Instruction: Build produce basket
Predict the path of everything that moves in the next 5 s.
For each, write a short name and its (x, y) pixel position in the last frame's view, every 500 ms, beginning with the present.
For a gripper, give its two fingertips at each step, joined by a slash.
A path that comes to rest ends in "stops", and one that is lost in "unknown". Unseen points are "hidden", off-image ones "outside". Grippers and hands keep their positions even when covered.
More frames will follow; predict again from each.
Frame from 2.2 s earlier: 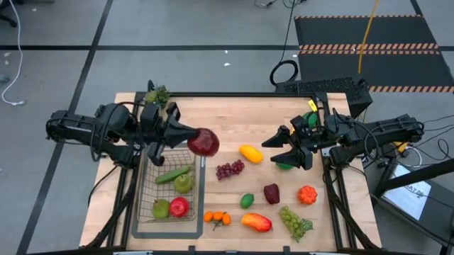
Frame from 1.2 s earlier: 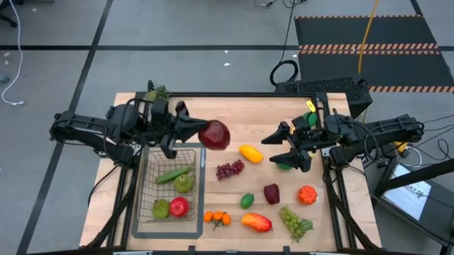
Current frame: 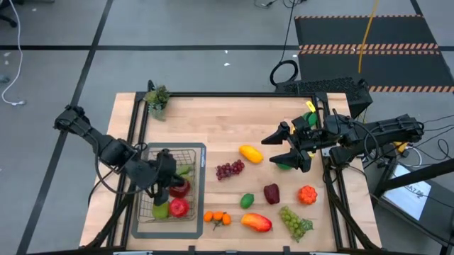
dark red apple: (179, 187) (173, 189) (167, 191) stops
maroon wax apple: (272, 193) (272, 193) (272, 193) (272, 193) (272, 193) (272, 193) (272, 193) (272, 193) (271, 191) (267, 171) (263, 153)
robot's left gripper: (184, 182)/(184, 183) (181, 193)/(181, 193) (175, 187)/(176, 189) (171, 187)/(174, 195) (179, 177)/(181, 182) (183, 165)/(185, 169) (184, 165)/(184, 170) (185, 161)/(186, 165) (191, 145)/(193, 149) (198, 127)/(200, 130) (205, 115)/(207, 118)
robot's right gripper: (270, 158)/(262, 143) (270, 158)/(262, 143) (270, 158)/(262, 143) (270, 169)/(264, 157) (264, 187)/(267, 182) (268, 196)/(280, 196) (269, 197)/(284, 196) (268, 199)/(280, 194) (268, 197)/(277, 192) (263, 177)/(267, 173) (257, 152)/(259, 144)

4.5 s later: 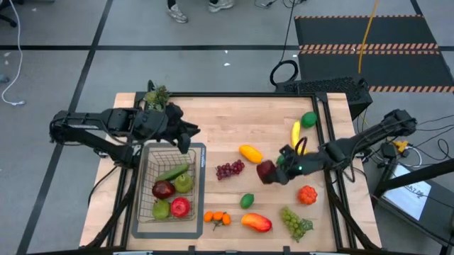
maroon wax apple: (267, 171) (263, 153) (260, 135) (259, 130) (258, 131) (258, 131) (258, 132) (257, 131) (256, 128) (254, 123) (241, 117)
robot's left gripper: (198, 127)/(200, 130) (205, 115)/(207, 118) (226, 111)/(233, 121) (243, 113)/(249, 123) (253, 113)/(257, 120) (253, 115)/(258, 122) (255, 119)/(259, 125) (257, 121)/(258, 121) (258, 117)/(258, 117) (256, 115)/(256, 115) (244, 106)/(244, 106)
robot's right gripper: (263, 177)/(267, 173) (257, 152)/(259, 144) (256, 142)/(258, 132) (256, 138)/(259, 126) (255, 139)/(258, 127) (254, 140)/(257, 127) (254, 140)/(257, 127) (254, 139)/(257, 126) (253, 136)/(256, 122) (252, 138)/(256, 122) (254, 143)/(256, 129)

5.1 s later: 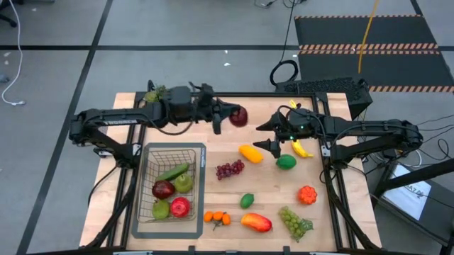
maroon wax apple: (238, 116) (216, 124) (204, 120) (196, 113) (187, 107) (195, 108) (203, 116) (197, 138) (180, 159) (165, 166) (160, 169)
robot's left gripper: (240, 107)/(240, 107) (219, 109)/(219, 109) (184, 105)/(184, 105) (172, 107)/(172, 107) (175, 107)/(175, 107) (185, 102)/(185, 102) (199, 108)/(199, 108) (205, 128)/(205, 128) (186, 152)/(186, 152) (173, 164)/(173, 165) (168, 166)/(168, 166)
robot's right gripper: (254, 143)/(257, 130) (253, 151)/(257, 142) (254, 151)/(258, 142) (252, 160)/(255, 151) (257, 167)/(257, 153) (267, 155)/(268, 139) (274, 151)/(274, 134) (273, 152)/(274, 136) (270, 158)/(270, 148) (255, 170)/(256, 164) (244, 175)/(245, 170)

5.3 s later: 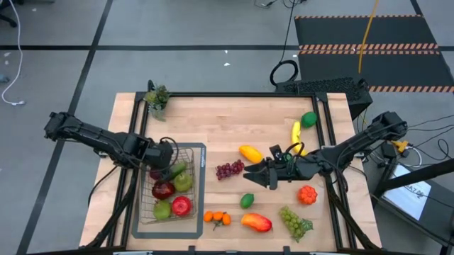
yellow mango: (251, 154) (251, 154) (251, 154) (251, 154) (251, 154) (251, 154) (250, 155) (250, 154) (253, 144) (272, 132) (292, 110)
robot's left gripper: (167, 164)/(169, 167) (185, 153)/(191, 157) (199, 136)/(202, 138) (214, 144)/(217, 146) (214, 146)/(217, 148) (215, 146)/(217, 149) (215, 144)/(217, 148) (214, 137)/(216, 141) (214, 137)/(216, 140) (212, 132)/(216, 135) (212, 128)/(215, 130)
robot's right gripper: (243, 175)/(244, 168) (247, 173)/(247, 165) (260, 154)/(261, 144) (268, 160)/(267, 146) (258, 154)/(259, 139) (253, 157)/(257, 144) (251, 164)/(255, 152) (249, 162)/(253, 153) (252, 151)/(255, 142) (275, 142)/(270, 136) (302, 114)/(293, 104)

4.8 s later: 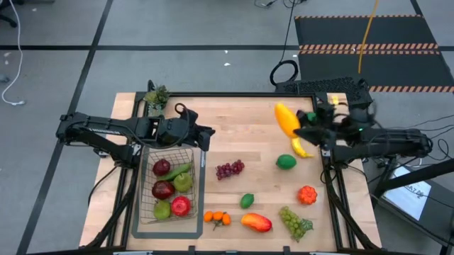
yellow mango: (287, 120) (298, 96) (310, 71) (321, 49) (332, 37) (344, 25) (318, 35) (283, 58) (255, 90) (241, 111) (240, 110)
robot's left gripper: (212, 129)/(215, 131) (212, 128)/(215, 130) (212, 127)/(215, 131) (212, 127)/(215, 130) (211, 121)/(214, 124) (210, 121)/(214, 123) (214, 127)/(217, 130) (215, 144)/(217, 147) (206, 151)/(204, 157) (201, 120)/(184, 122) (226, 104)/(217, 105)
robot's right gripper: (293, 129)/(284, 122) (315, 86)/(308, 72) (306, 75)/(305, 57) (310, 65)/(324, 42) (328, 60)/(341, 38) (340, 38)/(338, 28) (322, 38)/(308, 40) (288, 60)/(276, 62) (255, 103)/(250, 102) (240, 123)/(239, 117) (239, 118)/(238, 110)

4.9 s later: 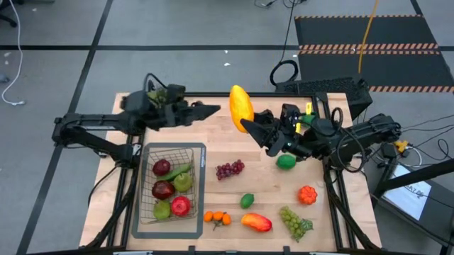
yellow mango: (241, 109) (233, 112) (233, 111) (232, 112) (211, 143) (186, 175) (176, 189) (177, 191) (179, 193) (187, 195) (187, 195)
robot's left gripper: (220, 107)/(211, 109) (237, 101)/(226, 103) (236, 101)/(229, 104) (236, 104)/(229, 108) (222, 118)/(215, 122) (183, 175)/(187, 182) (177, 183)/(185, 189) (176, 181)/(185, 186) (174, 182)/(187, 188) (183, 176)/(194, 181) (196, 159)/(202, 166)
robot's right gripper: (242, 119)/(240, 111) (235, 121)/(234, 115) (235, 117)/(234, 112) (241, 116)/(240, 110) (263, 118)/(263, 109) (276, 119)/(276, 109) (273, 119)/(274, 108) (273, 122)/(274, 109) (275, 133)/(274, 119) (275, 133)/(274, 120) (266, 130)/(269, 123)

